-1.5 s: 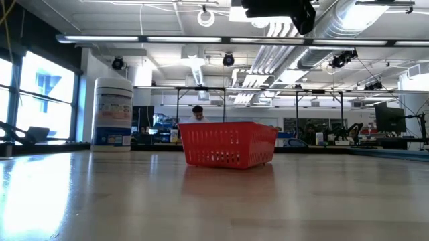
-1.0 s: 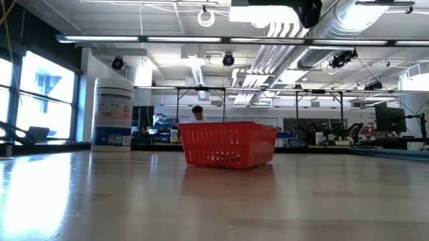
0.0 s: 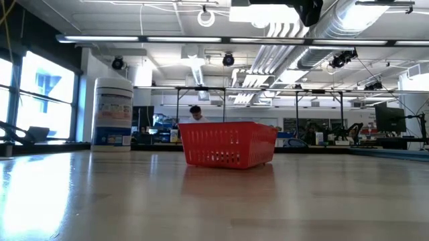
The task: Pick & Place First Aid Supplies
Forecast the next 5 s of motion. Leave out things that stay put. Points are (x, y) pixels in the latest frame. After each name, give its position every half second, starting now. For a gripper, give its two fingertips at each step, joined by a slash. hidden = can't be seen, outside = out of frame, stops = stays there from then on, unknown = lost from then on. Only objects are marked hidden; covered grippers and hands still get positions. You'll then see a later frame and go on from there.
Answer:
small white sachet: hidden hidden (9, 76) (106, 77) (215, 97) (230, 137) (225, 155) stops
flat first aid packet: hidden hidden hidden hidden hidden hidden hidden hidden hidden (31, 162) (69, 162)
robot's left gripper: outside outside outside (144, 75)/(144, 75) (236, 90)/(236, 90) (235, 110)/(232, 113) (129, 90)/(126, 89) outside outside (35, 159)/(31, 163) (62, 128)/(58, 129)
robot's right gripper: outside outside outside outside outside outside (251, 21)/(252, 26) (237, 49)/(240, 52) (230, 57)/(233, 60) stops

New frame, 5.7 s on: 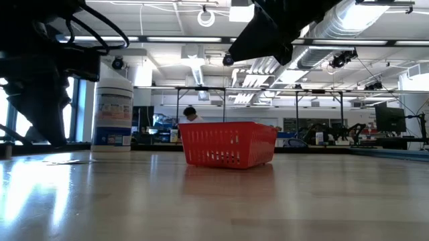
flat first aid packet: (69, 162) (69, 162) (69, 162) (62, 162) (58, 162) (59, 162) (58, 161) (87, 149) (152, 128) (196, 122) (208, 131)
robot's left gripper: (66, 143)/(64, 144) (83, 140)/(82, 141) (106, 144)/(106, 145) (100, 160)/(99, 162) (85, 153)/(85, 155) (84, 165)/(84, 168) (78, 174)/(78, 174) (109, 153)/(109, 153) (181, 118)/(181, 118) (203, 118)/(203, 118) (208, 125)/(209, 125)

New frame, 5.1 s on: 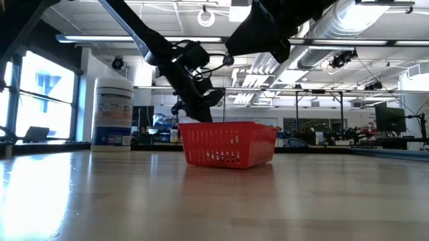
flat first aid packet: (210, 133) (216, 155) stops
robot's left gripper: (208, 124)/(209, 124) (212, 108)/(218, 104) (200, 76)/(205, 71) (164, 48)/(169, 40) (93, 87)/(96, 83) outside outside outside outside outside outside

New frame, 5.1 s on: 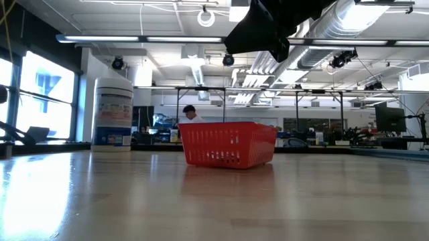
red and white packet: hidden hidden (113, 116) (156, 115) (203, 121) (211, 139) (217, 153) stops
robot's left gripper: outside outside (39, 115)/(39, 115) (184, 99)/(184, 99) (203, 114)/(203, 114) (200, 124)/(202, 126) (195, 90)/(198, 88) (149, 99)/(148, 95) (139, 108)/(139, 107) (129, 107)/(129, 106) (68, 130)/(63, 131)

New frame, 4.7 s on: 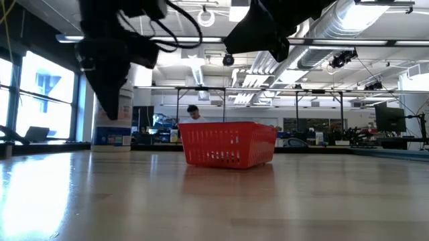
robot's left gripper: (114, 116)/(113, 116) outside outside outside outside outside outside outside outside outside outside

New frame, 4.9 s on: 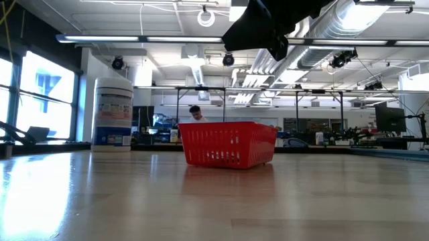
white packet with red print: hidden hidden hidden hidden hidden hidden hidden hidden (63, 131) (152, 104) (198, 110)
robot's left gripper: outside outside outside outside outside outside outside outside (53, 128)/(53, 128) (159, 87)/(159, 87) (189, 109)/(189, 109)

